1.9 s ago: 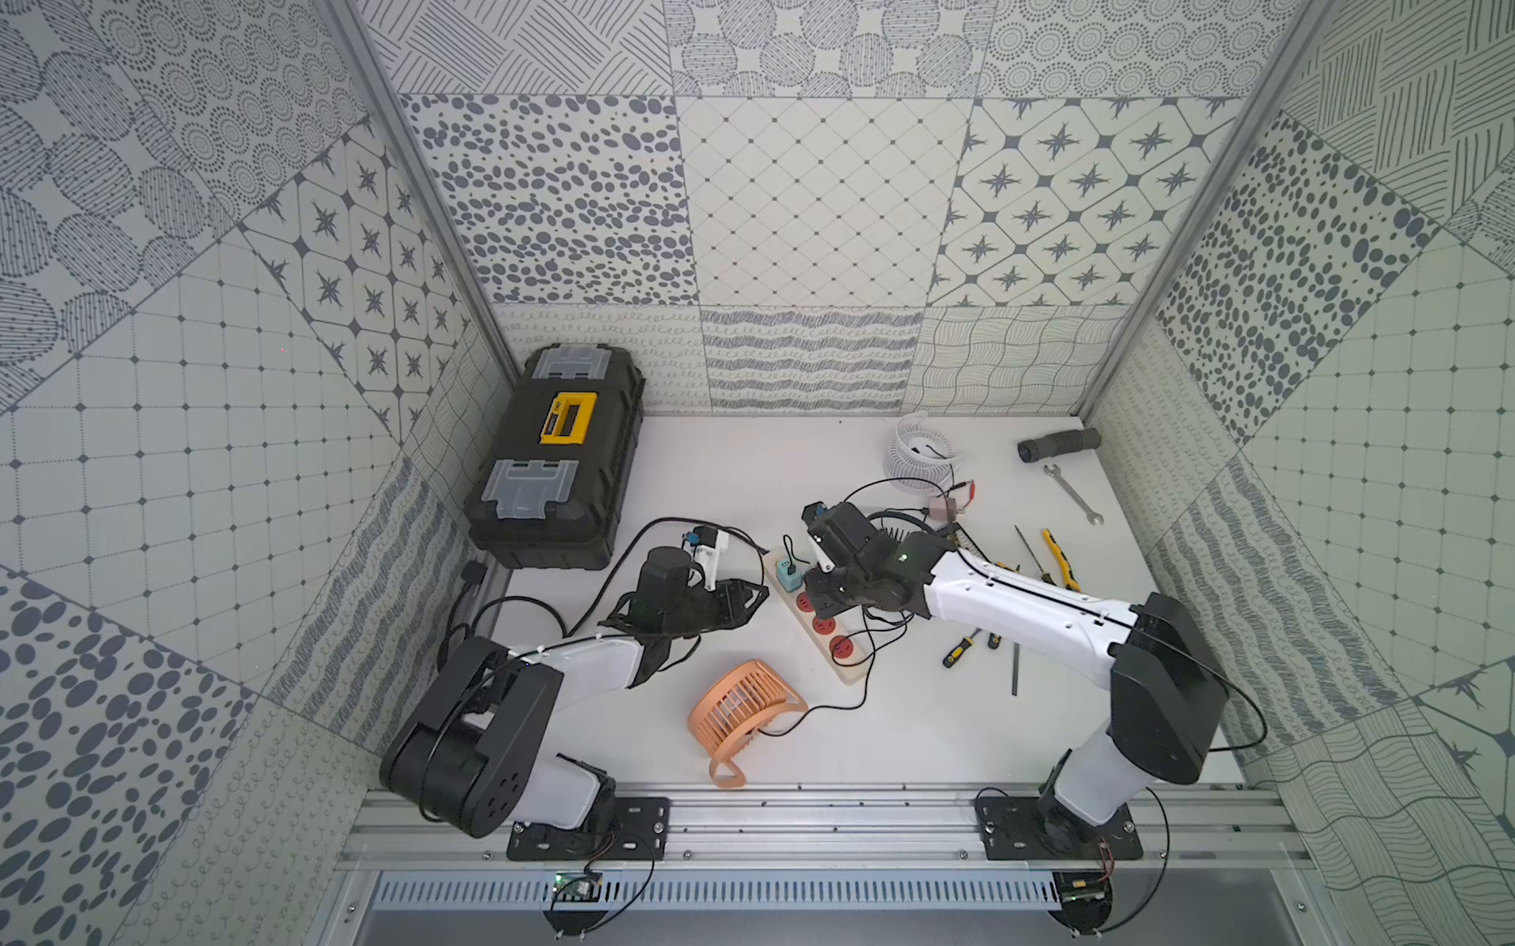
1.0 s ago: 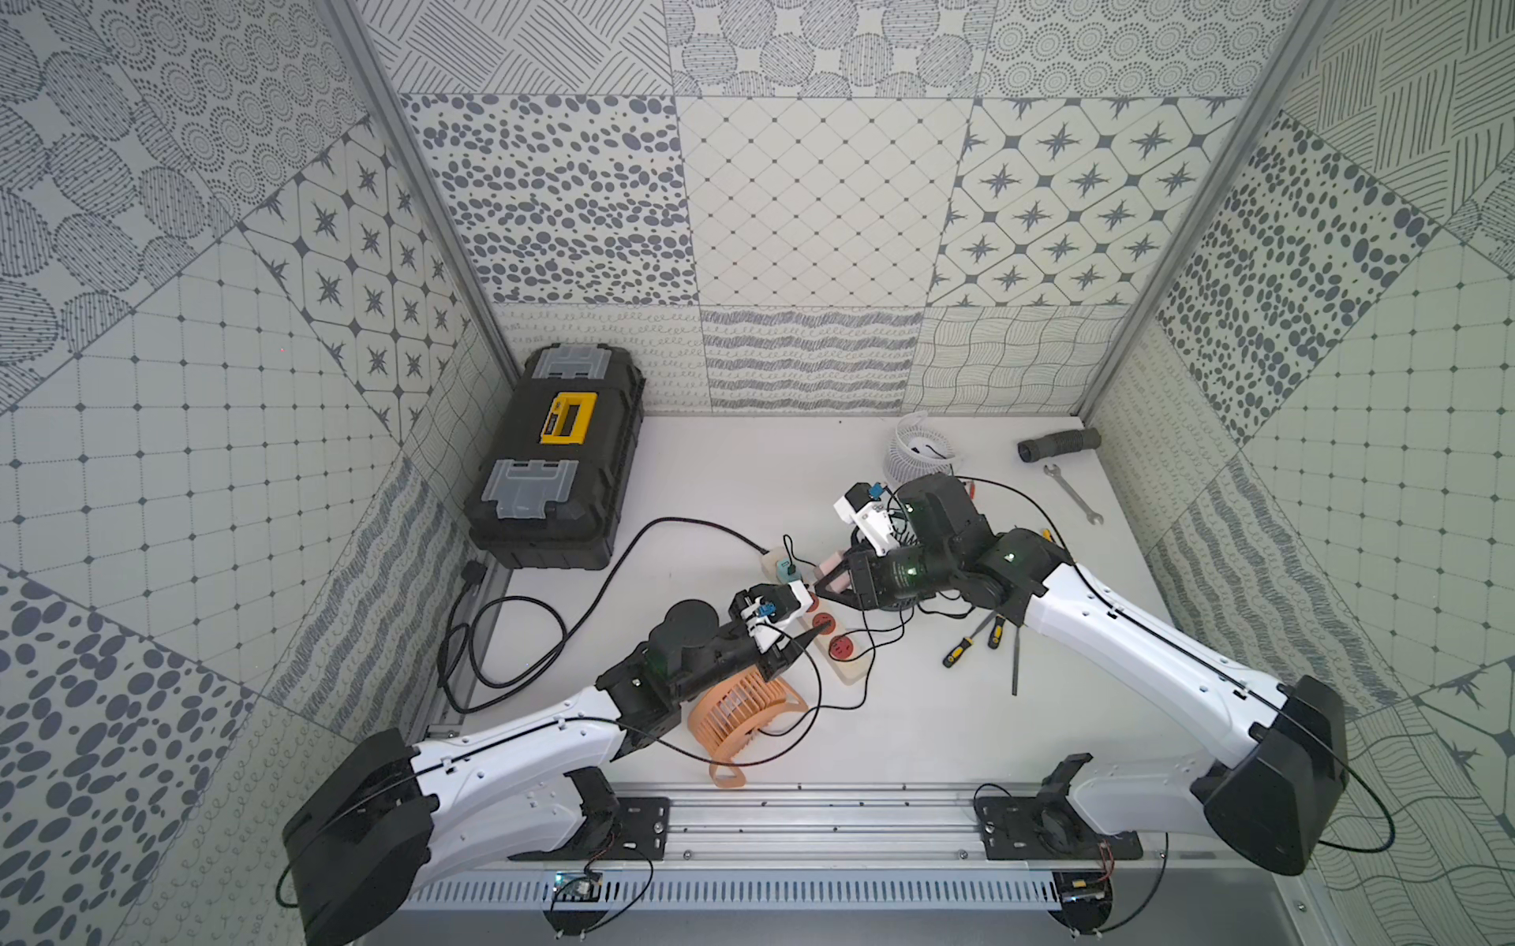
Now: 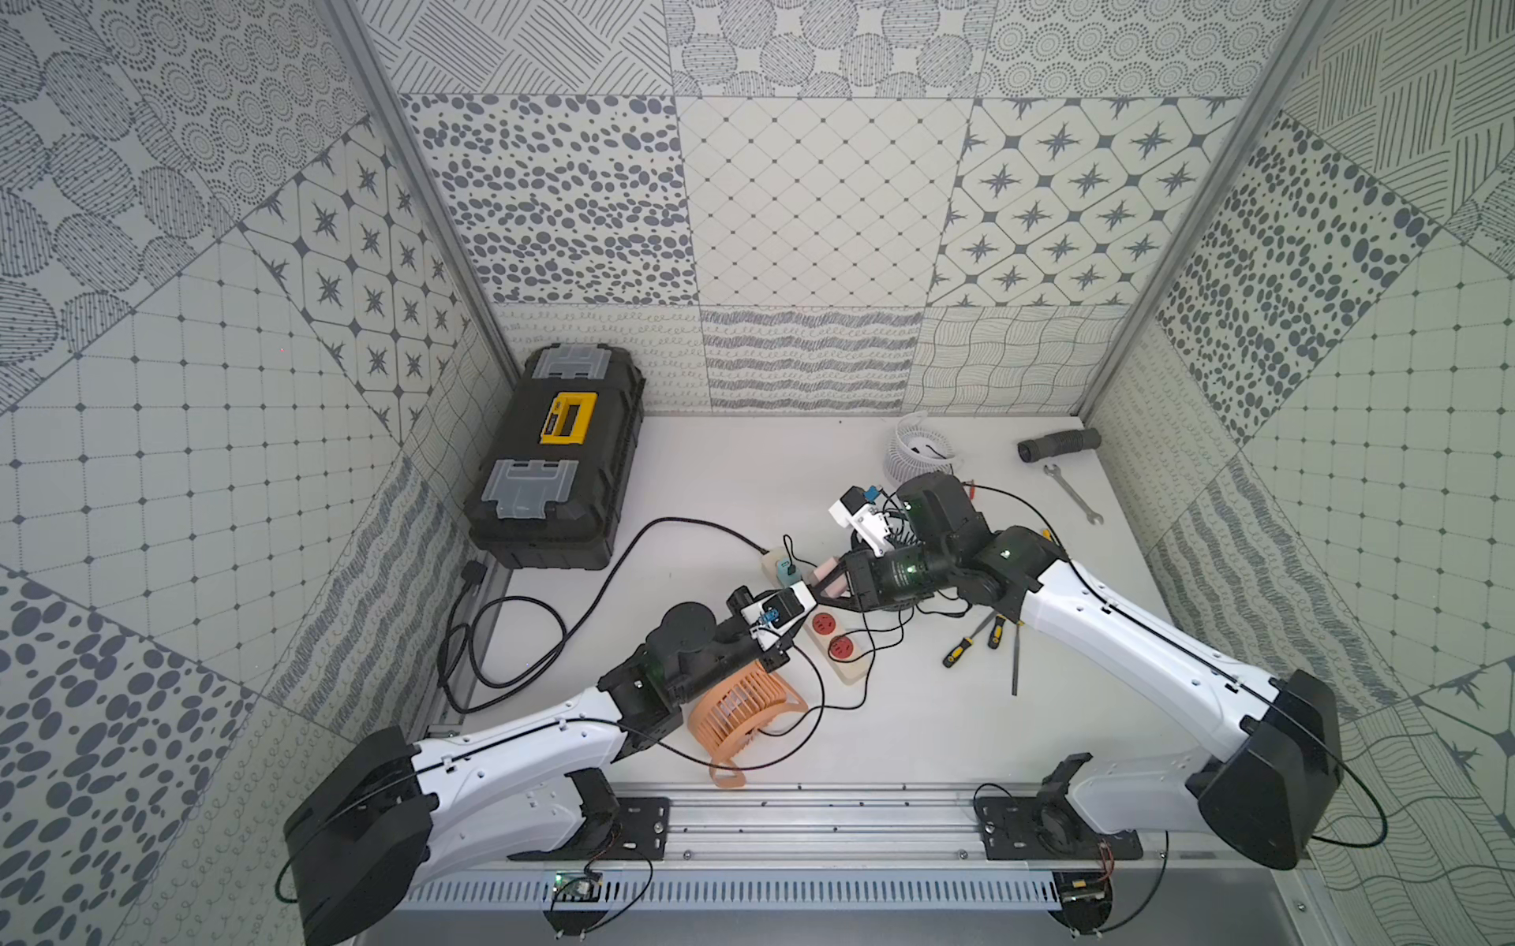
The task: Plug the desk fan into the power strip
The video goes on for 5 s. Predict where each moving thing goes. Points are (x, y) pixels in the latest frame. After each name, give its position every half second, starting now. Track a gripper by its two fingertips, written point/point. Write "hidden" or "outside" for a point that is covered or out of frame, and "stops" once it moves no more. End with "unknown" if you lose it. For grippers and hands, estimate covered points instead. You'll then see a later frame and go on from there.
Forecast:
pink plug adapter: (826, 572) (829, 577) (836, 579) (847, 584) (826, 595) (810, 598) stops
robot's left gripper: (812, 585)/(819, 596) (811, 583)/(817, 592) (810, 583)/(816, 592) (767, 553)/(799, 580) (740, 564)/(760, 564) (755, 572)/(772, 567) stops
robot's right gripper: (810, 597)/(822, 596) (814, 582)/(837, 584) (823, 575)/(832, 577) (837, 580)/(851, 578) (805, 601)/(821, 594) (803, 595)/(818, 589) (800, 593)/(815, 587) (798, 594)/(814, 587) (799, 599)/(814, 591) stops

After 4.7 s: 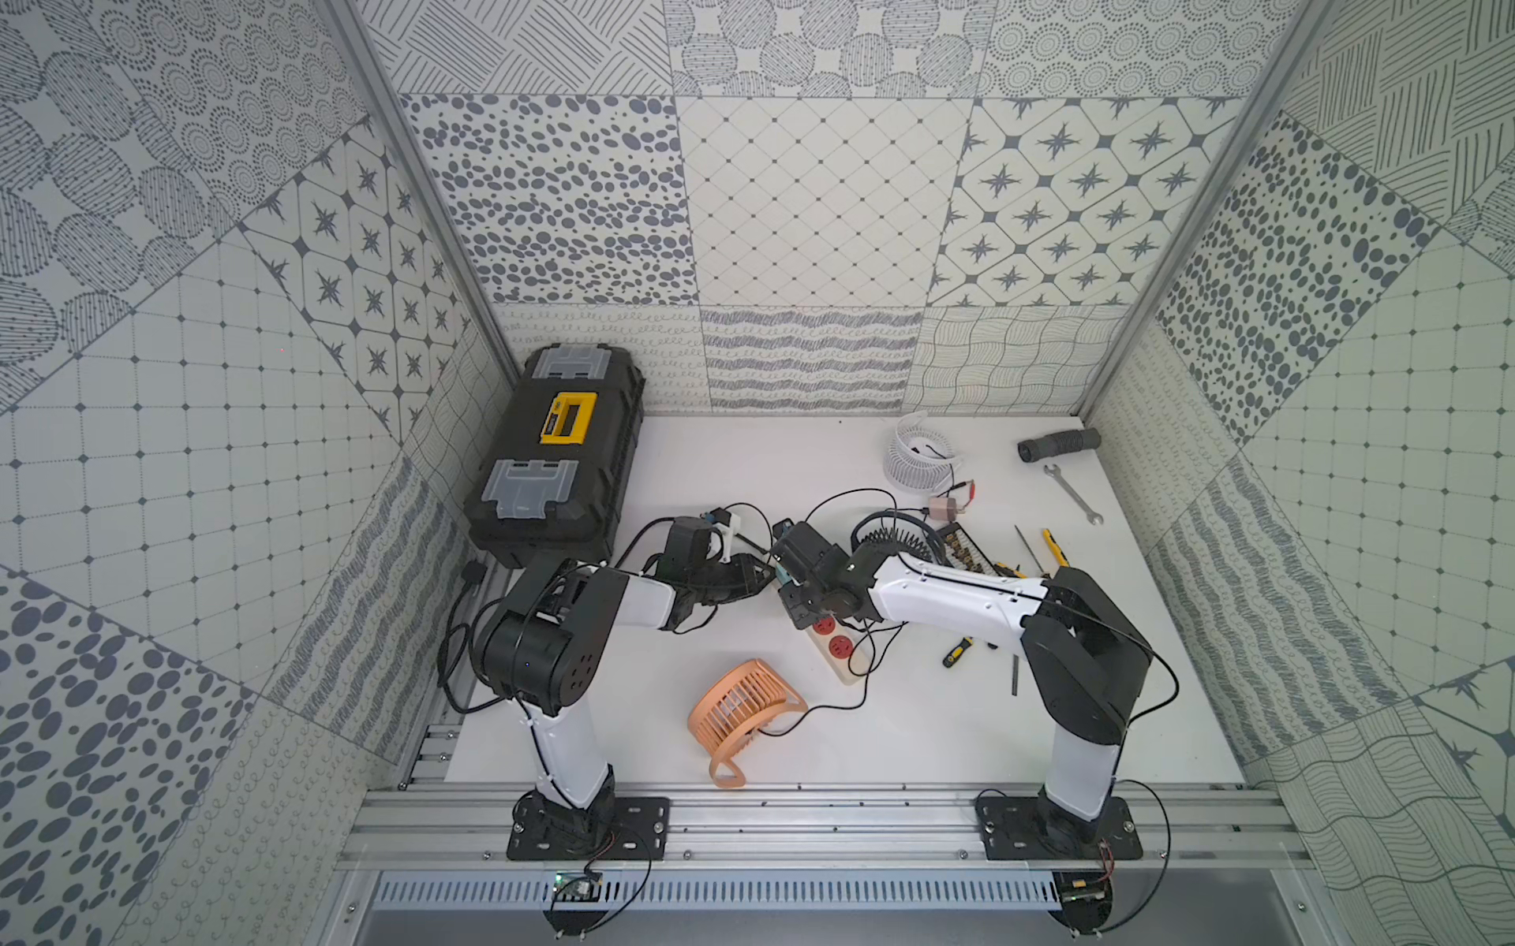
robot's left gripper: (765, 579)/(777, 575) (764, 579)/(776, 575) (765, 577)/(777, 574) (763, 575)/(775, 572) (750, 575)/(770, 570) (725, 555)/(755, 554) (725, 556)/(756, 564) (746, 574)/(776, 585) (752, 573)/(782, 583) (753, 549)/(785, 557) (793, 548)/(824, 559)
robot's right gripper: (800, 608)/(815, 600) (799, 610)/(814, 602) (798, 611)/(813, 602) (794, 609)/(809, 600) (775, 652)/(818, 623) (846, 579)/(904, 563) (938, 510)/(985, 509) (924, 504)/(959, 487) (931, 510)/(950, 496) (933, 506)/(945, 498) (951, 495)/(968, 492)

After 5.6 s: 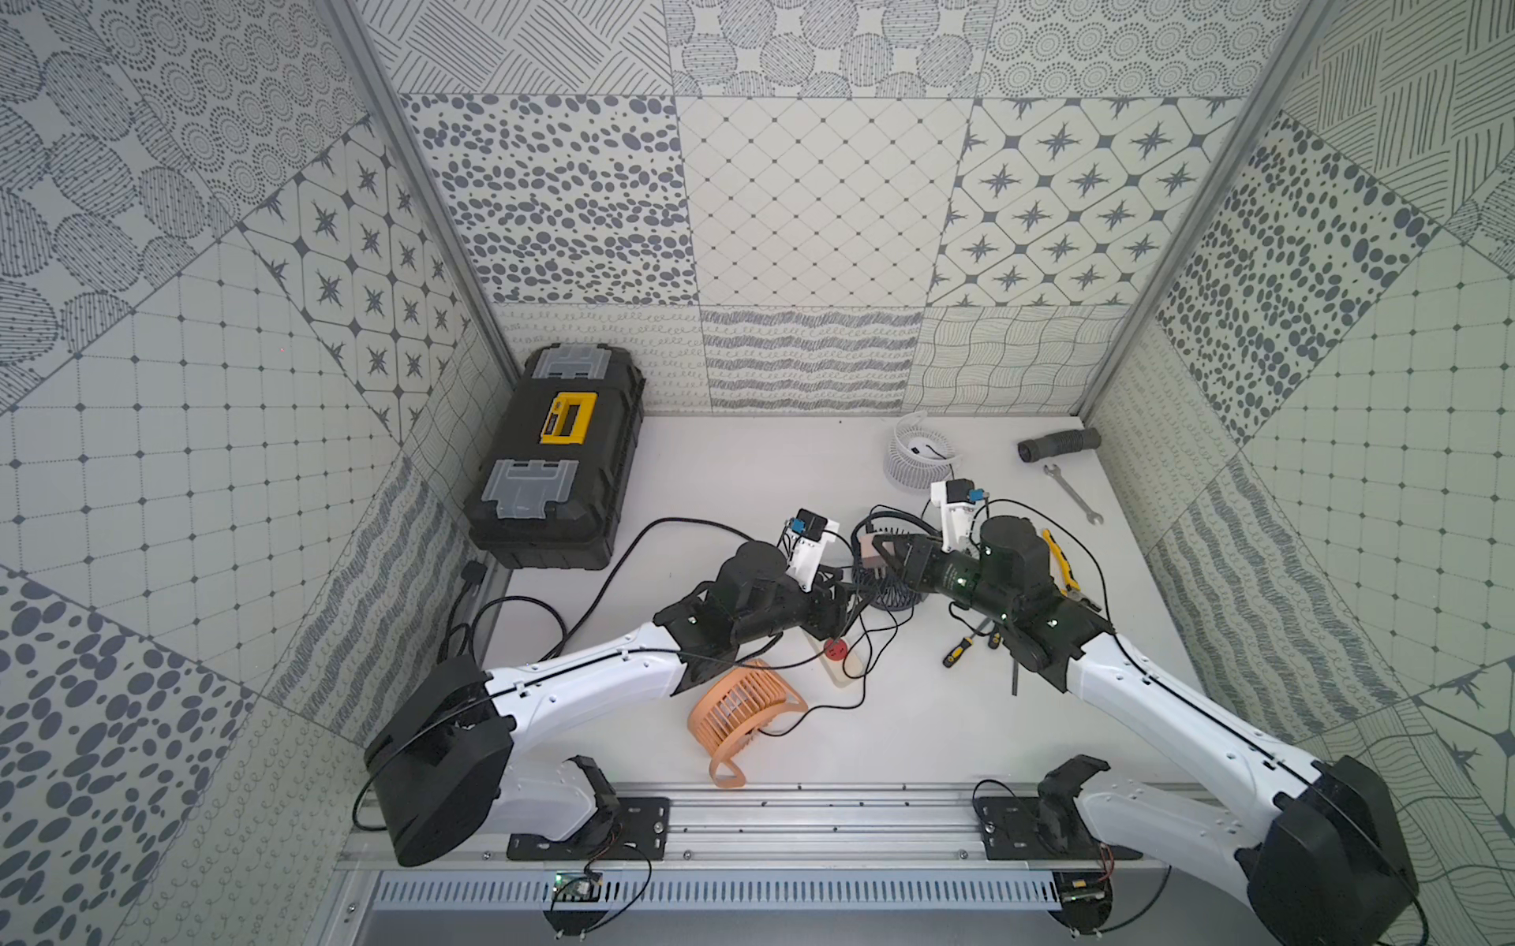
pink plug adapter: (871, 549) (845, 555) (843, 554) (843, 557) (846, 561) (851, 575) (858, 594) (864, 614) stops
robot's left gripper: (843, 573)/(874, 591) (833, 570)/(867, 583) (824, 553)/(860, 564) (836, 547)/(861, 557) (831, 558)/(855, 569) (831, 572)/(853, 589) (843, 596)/(858, 622) (850, 615)/(861, 645) (851, 615)/(861, 645) (851, 614)/(862, 644) (833, 607)/(856, 654)
robot's right gripper: (873, 540)/(884, 542) (842, 540)/(852, 543) (842, 538)/(851, 543) (845, 534)/(853, 540) (840, 549)/(855, 562) (866, 555)/(894, 573) (861, 595)/(880, 608) (864, 600)/(874, 612) (866, 616)/(872, 625) stops

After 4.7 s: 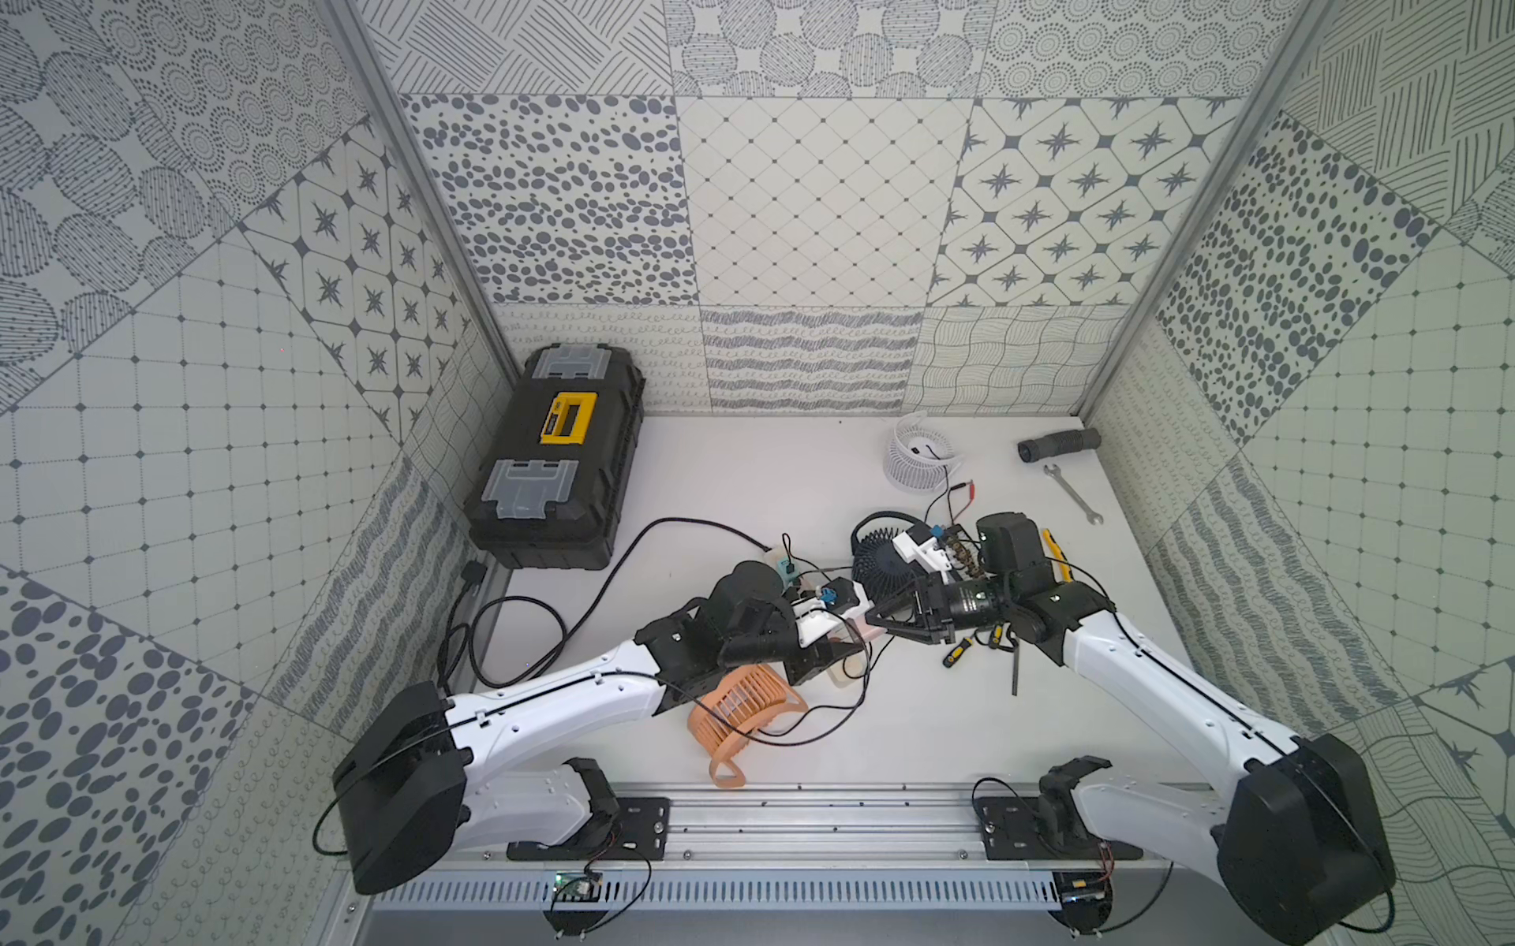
pink plug adapter: (866, 624) (866, 608) (838, 629) (822, 621) (817, 620) (817, 620) (817, 620) hidden hidden hidden hidden
robot's left gripper: (851, 614)/(862, 644) (801, 589)/(832, 626) (768, 598)/(791, 601) (779, 616)/(795, 612) stops
robot's right gripper: (866, 620)/(869, 626) (870, 606)/(876, 608) (826, 624)/(842, 618) (816, 618)/(833, 611) (817, 619)/(834, 612) (814, 618)/(830, 611) (813, 620)/(829, 613) (813, 629)/(829, 621) (810, 634)/(827, 626) stops

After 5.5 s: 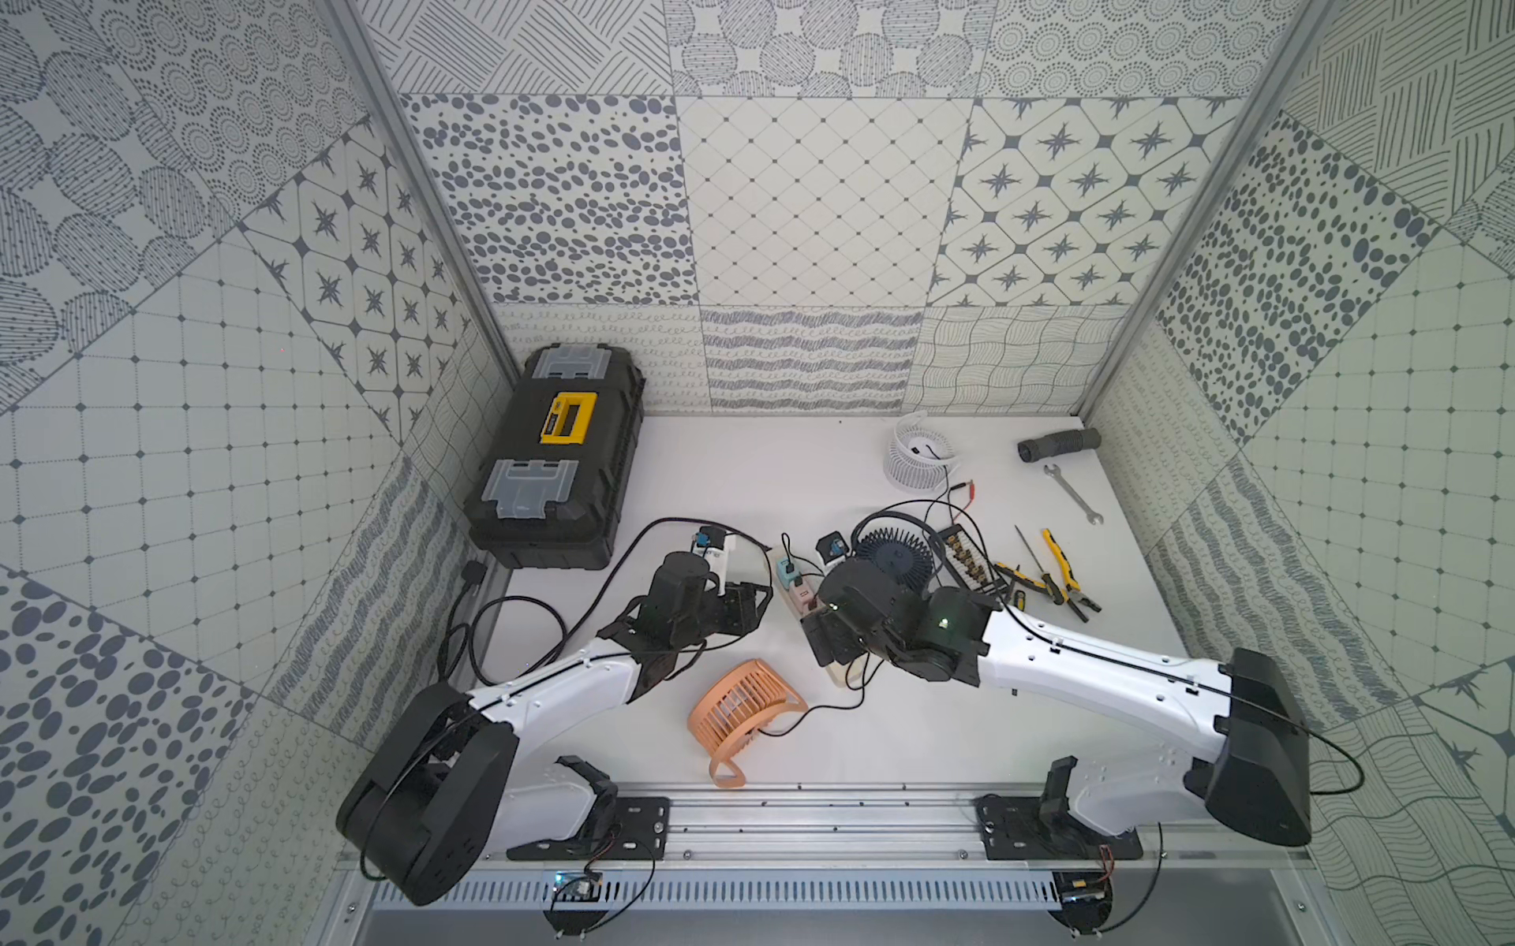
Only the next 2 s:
robot's left gripper: (744, 590)/(771, 592) (668, 571)/(725, 576) (596, 583)/(657, 576) (628, 569)/(682, 575) (634, 545)/(688, 554)
robot's right gripper: (807, 624)/(862, 595) (929, 550)/(988, 558) (1016, 559)/(1069, 583) (982, 550)/(1033, 556) (962, 527)/(1016, 528)

